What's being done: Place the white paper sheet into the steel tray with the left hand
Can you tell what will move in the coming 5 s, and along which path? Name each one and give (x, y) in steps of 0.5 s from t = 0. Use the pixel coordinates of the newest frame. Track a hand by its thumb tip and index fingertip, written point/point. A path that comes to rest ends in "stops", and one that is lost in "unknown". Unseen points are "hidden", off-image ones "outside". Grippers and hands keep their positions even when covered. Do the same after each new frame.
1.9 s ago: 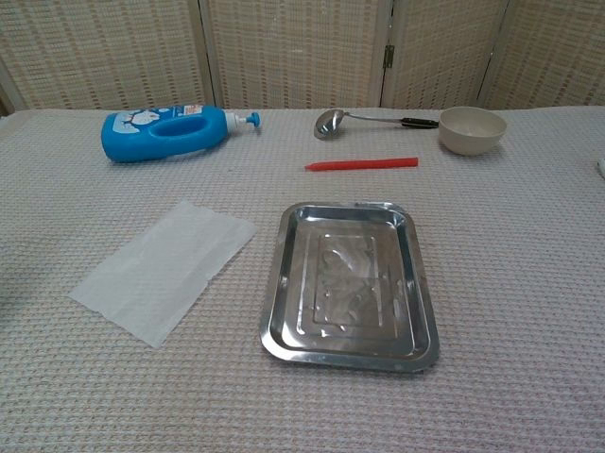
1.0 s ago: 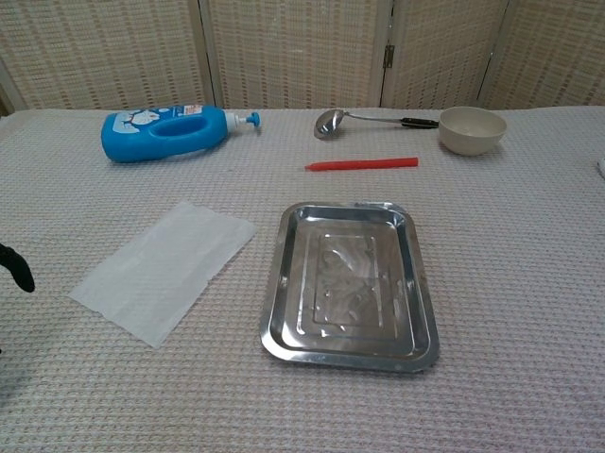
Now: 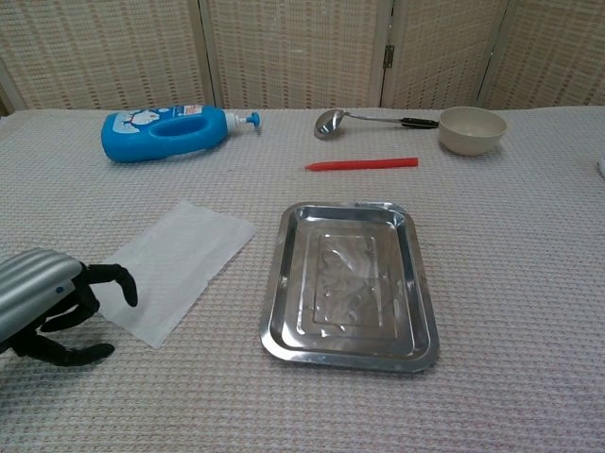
white paper sheet: (164, 271) (167, 268) (172, 260) (169, 250) (171, 234) (192, 207) (270, 178) (330, 202) (345, 242) (341, 275) (347, 286)
left robot hand: (113, 348)/(133, 305) (139, 329)/(153, 304) (148, 315)/(145, 304) (141, 299)/(138, 292) (138, 258)/(135, 250) (170, 184)/(166, 174) (266, 144)/(263, 135) (344, 203)/(343, 194) (329, 272)/(329, 264) (321, 324)/(319, 317) (333, 344)/(370, 272)

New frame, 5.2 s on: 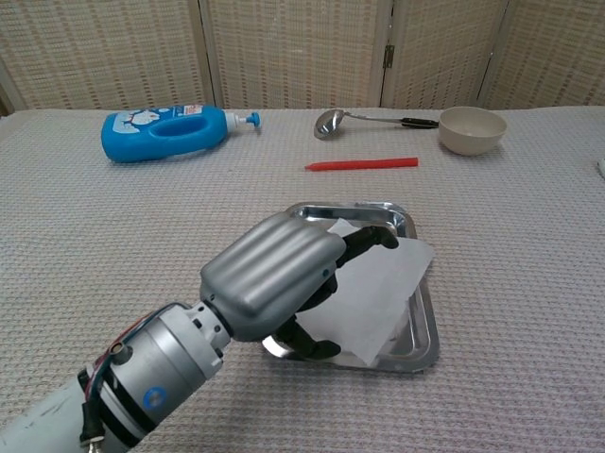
white paper sheet: (350, 289) (347, 292) (343, 296) (343, 296) (343, 296) (340, 293) (333, 285) (325, 277) stops
left robot hand: (339, 349)/(396, 245) (344, 351)/(394, 239) (347, 323)/(388, 258) (364, 284)/(397, 280) (379, 272)/(409, 271) (377, 272)/(405, 270) (362, 271)/(389, 266) (350, 262)/(376, 256) (343, 269)/(372, 264) (318, 280)/(354, 274) (276, 288)/(312, 282)

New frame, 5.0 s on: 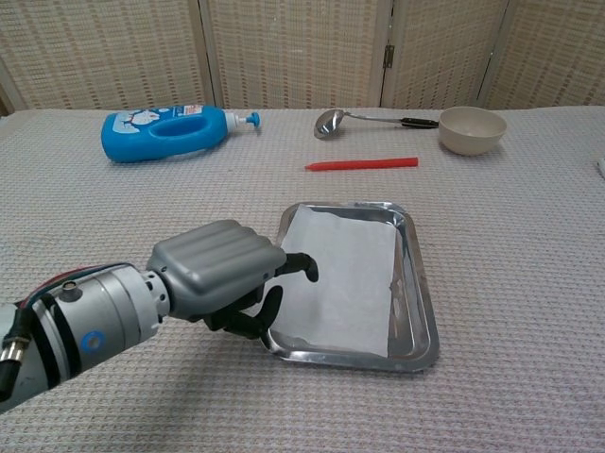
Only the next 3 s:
white paper sheet: (329, 280) (329, 280) (328, 283) (339, 281) (349, 282) stops
left robot hand: (278, 287)/(314, 280) (251, 301)/(287, 299) (245, 317)/(278, 319) (262, 326)/(295, 329) (266, 320)/(299, 317) (225, 258)/(261, 215) outside

